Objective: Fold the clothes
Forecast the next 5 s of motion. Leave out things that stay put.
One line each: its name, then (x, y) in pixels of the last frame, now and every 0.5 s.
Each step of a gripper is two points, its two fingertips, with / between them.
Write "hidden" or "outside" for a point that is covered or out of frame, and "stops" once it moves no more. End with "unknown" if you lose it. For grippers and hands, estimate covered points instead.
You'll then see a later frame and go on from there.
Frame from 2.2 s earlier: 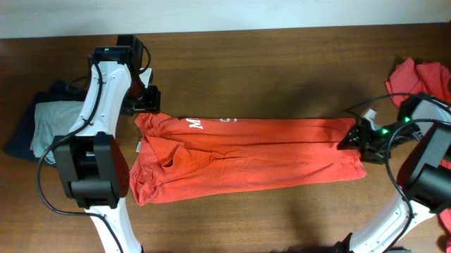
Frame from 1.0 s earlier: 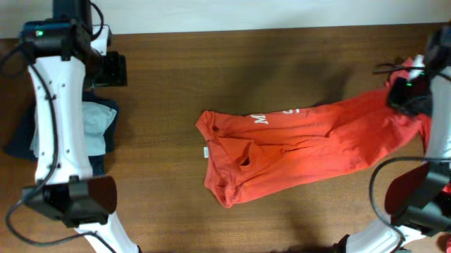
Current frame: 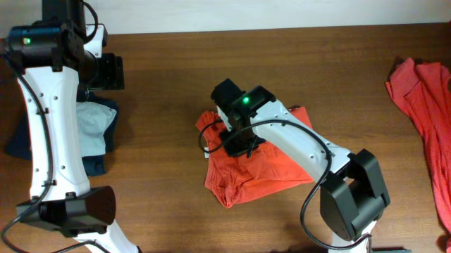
red soccer t-shirt: (255, 153) (257, 154) (260, 155) (264, 160) (266, 162) (266, 162) (266, 162) (284, 160) (288, 159) (288, 159) (284, 159)
robot's left gripper: (93, 84)/(124, 82) (93, 84)/(125, 82) (163, 81)/(187, 87) (200, 127)/(207, 129) (199, 132)/(206, 135) (175, 104)/(189, 108) (155, 90)/(173, 93) stops
robot's right gripper: (234, 153)/(239, 151) (234, 142)/(250, 137) (280, 159)/(298, 159) (284, 181)/(286, 181) (282, 182)/(291, 183) (317, 141)/(342, 153) (308, 150)/(324, 158) (320, 153)/(321, 153) (337, 125)/(338, 125) (279, 147)/(281, 147) (259, 160)/(271, 161)

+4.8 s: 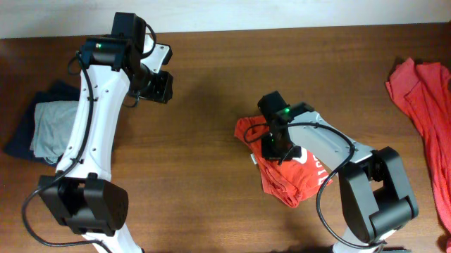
red soccer t-shirt: (288, 159) (278, 159) (268, 159) stops
robot's left gripper: (154, 92)/(171, 96) (153, 91)/(173, 95) (158, 90)/(178, 94) (171, 88)/(191, 94) (171, 91)/(190, 97) (208, 90)/(224, 102) (228, 124)/(235, 132) (209, 136)/(214, 139) (210, 121)/(228, 125) (220, 142)/(238, 138) (231, 160)/(249, 151)
robot's right gripper: (272, 158)/(277, 158) (237, 158)/(251, 159) (237, 156)/(249, 156) (272, 132)/(273, 132) (226, 145)/(226, 145) (281, 155)/(281, 155) (280, 171)/(280, 171) (291, 194)/(291, 194) (281, 165)/(286, 164) (281, 150)/(281, 150) (280, 151)/(281, 151)

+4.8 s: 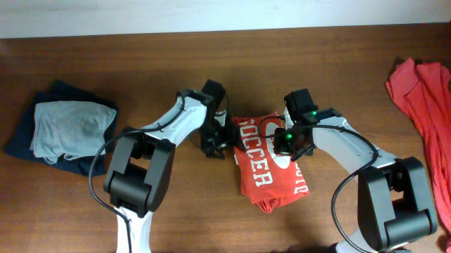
red soccer t-shirt: (268, 160) (268, 160) (271, 161) (274, 162) (273, 162) (263, 160) (225, 134) (154, 106) (89, 106) (75, 120) (60, 134)
robot's left gripper: (226, 157)/(244, 149) (237, 161)/(258, 149) (249, 167)/(262, 159) (249, 171)/(266, 162) (255, 164)/(270, 157) (254, 160)/(257, 159) (224, 122)/(228, 122) (145, 100)/(148, 98) (65, 112)/(67, 109) (60, 131)/(61, 128) (29, 164)/(31, 148)
robot's right gripper: (281, 151)/(281, 151) (280, 151)/(281, 151) (280, 152)/(280, 152) (280, 152)/(280, 152) (279, 151)/(280, 151) (283, 155)/(283, 155) (311, 127)/(311, 127) (311, 129)/(312, 129) (311, 129)/(312, 129) (312, 133)/(312, 133) (312, 134)/(312, 134)

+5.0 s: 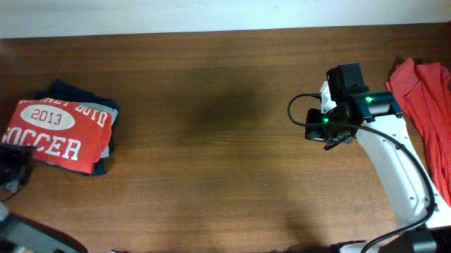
red soccer t-shirt: (60, 134) (61, 134) (70, 131) (66, 133) (65, 134) (67, 133) (69, 132) (67, 132) stops
robot's left gripper: (29, 164)/(31, 148) (6, 132)/(7, 131) (62, 121)/(62, 121) (62, 116)/(63, 116) (101, 117)/(101, 117) (65, 106)/(69, 104) (15, 148)/(20, 143) (34, 154)/(37, 151) (77, 96)/(92, 95) (86, 123)/(137, 134) (86, 123)/(137, 132)
robot's right gripper: (312, 134)/(312, 134) (312, 132)/(312, 132) (312, 135)/(313, 135) (312, 136)/(313, 136) (312, 136)/(313, 136) (312, 136)/(313, 136) (312, 136)/(313, 136) (312, 136)/(313, 136) (324, 92)/(331, 93) (337, 123)/(383, 121) (333, 130)/(379, 129)

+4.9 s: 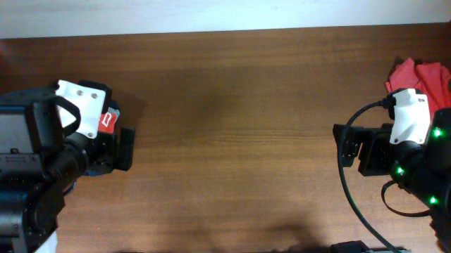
robot's left gripper: (86, 122)/(137, 132) (86, 123)/(137, 133) (86, 123)/(137, 133) (85, 123)/(137, 133) (85, 123)/(137, 133) (85, 123)/(137, 133) (85, 123)/(137, 133) (84, 112)/(136, 122) (96, 128)/(144, 136) (112, 166)/(154, 172) (119, 166)/(159, 173)
robot's right gripper: (334, 129)/(379, 128) (336, 132)/(383, 132) (342, 124)/(388, 126) (324, 168)/(362, 170) (314, 173)/(348, 174) stops

